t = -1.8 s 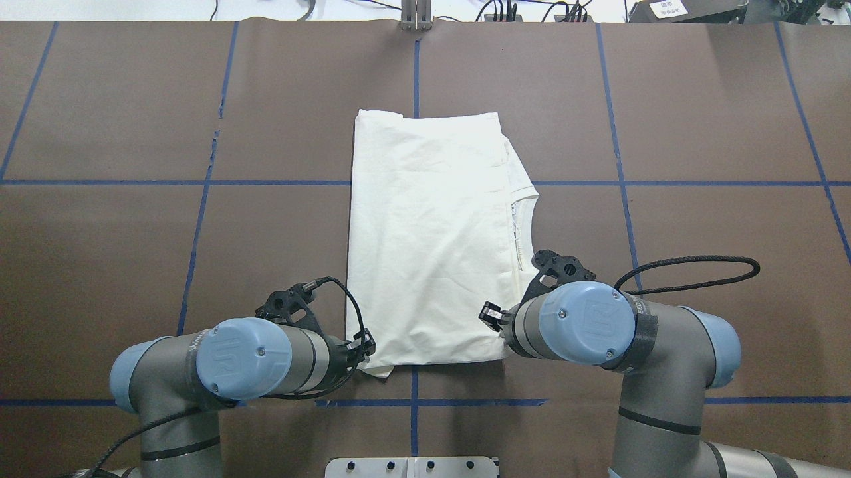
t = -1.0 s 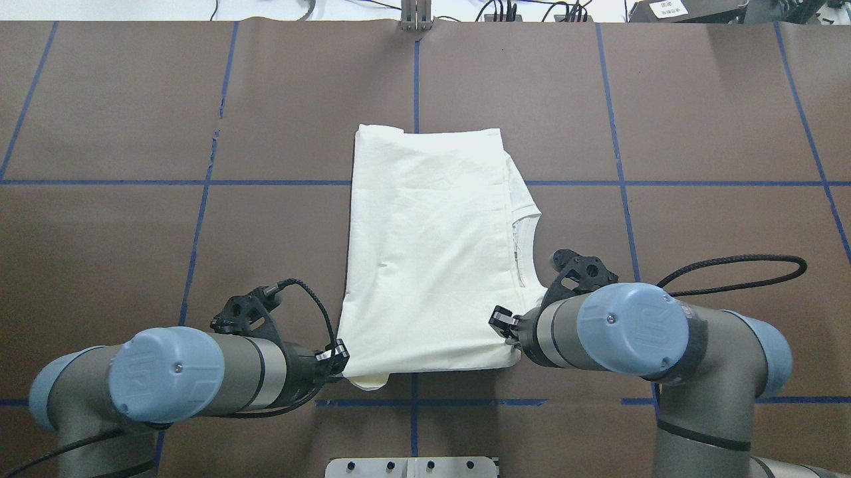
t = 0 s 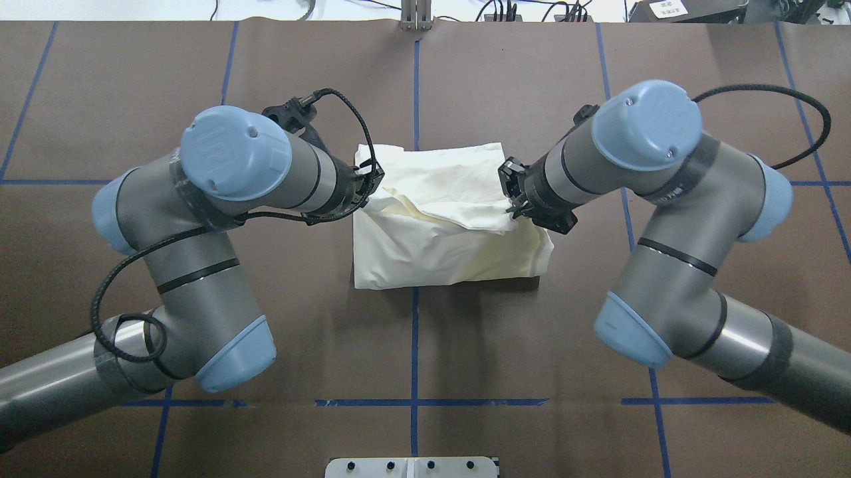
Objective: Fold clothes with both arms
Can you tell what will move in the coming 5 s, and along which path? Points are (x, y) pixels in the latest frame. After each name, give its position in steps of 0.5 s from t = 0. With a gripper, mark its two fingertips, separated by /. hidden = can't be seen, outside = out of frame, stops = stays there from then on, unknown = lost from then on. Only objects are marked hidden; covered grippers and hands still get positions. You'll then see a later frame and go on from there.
cream T-shirt: (447, 219) (448, 213) (449, 208) (446, 207) (445, 205) (444, 202) (444, 200) (444, 200) (443, 200) (443, 204) (444, 209)
robot's left gripper: (364, 204)/(365, 203) (368, 180)/(368, 180) (363, 173)/(364, 173) (361, 171)/(362, 171) (357, 162)/(358, 161) (354, 154)/(358, 152) (341, 156)/(358, 144) (358, 192)/(358, 192) (371, 218)/(372, 218) (375, 239)/(375, 239) (383, 283)/(383, 283)
robot's right gripper: (512, 214)/(515, 216) (498, 173)/(500, 176) (499, 168)/(501, 170) (495, 166)/(497, 168) stops

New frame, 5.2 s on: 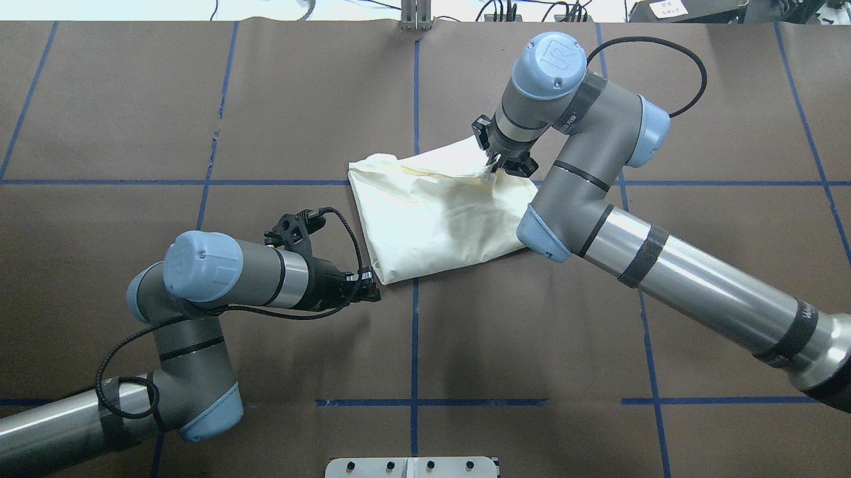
cream T-shirt: (444, 211) (449, 208) (448, 208) (446, 210) (450, 193) (455, 179) (457, 178) (461, 178) stops
robot's left gripper: (378, 293)/(379, 293) (380, 267)/(381, 267) (391, 252)/(391, 252) (390, 250)/(391, 249) (387, 249)/(387, 249) (389, 240)/(389, 240) (411, 204)/(412, 204) (402, 206)/(402, 206) (390, 211)/(391, 211) (376, 203)/(376, 203) (325, 167)/(325, 167)
robot's right gripper: (492, 163)/(497, 168) (486, 129)/(515, 152) (460, 169)/(489, 190) (465, 196)/(465, 196) (473, 159)/(473, 159) (489, 125)/(489, 125) (488, 114)/(488, 114) (492, 115)/(492, 115) (507, 111)/(507, 111) (554, 86)/(554, 86) (628, 93)/(628, 93)

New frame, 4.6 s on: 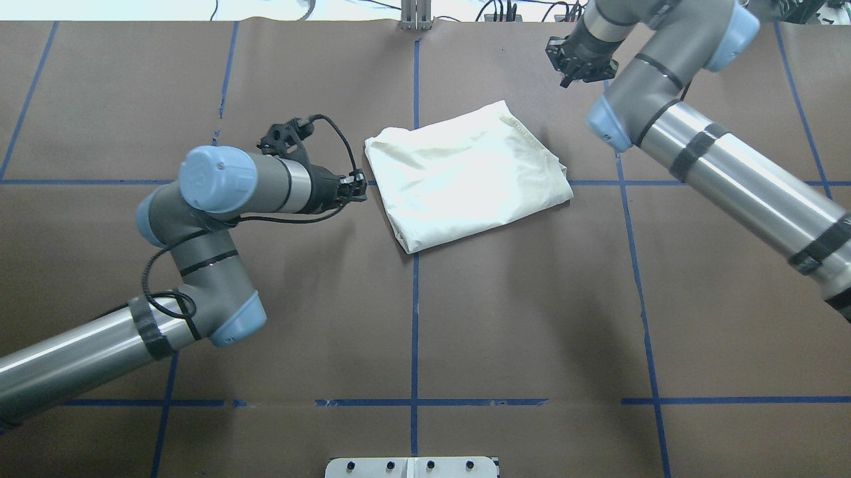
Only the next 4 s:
robot's left gripper: (364, 195)/(364, 195) (302, 156)/(303, 156) (150, 127)/(150, 127) outside outside outside outside outside outside
robot's right gripper: (566, 85)/(566, 85) (659, 101)/(659, 101) (797, 132)/(797, 132) outside outside outside outside outside outside

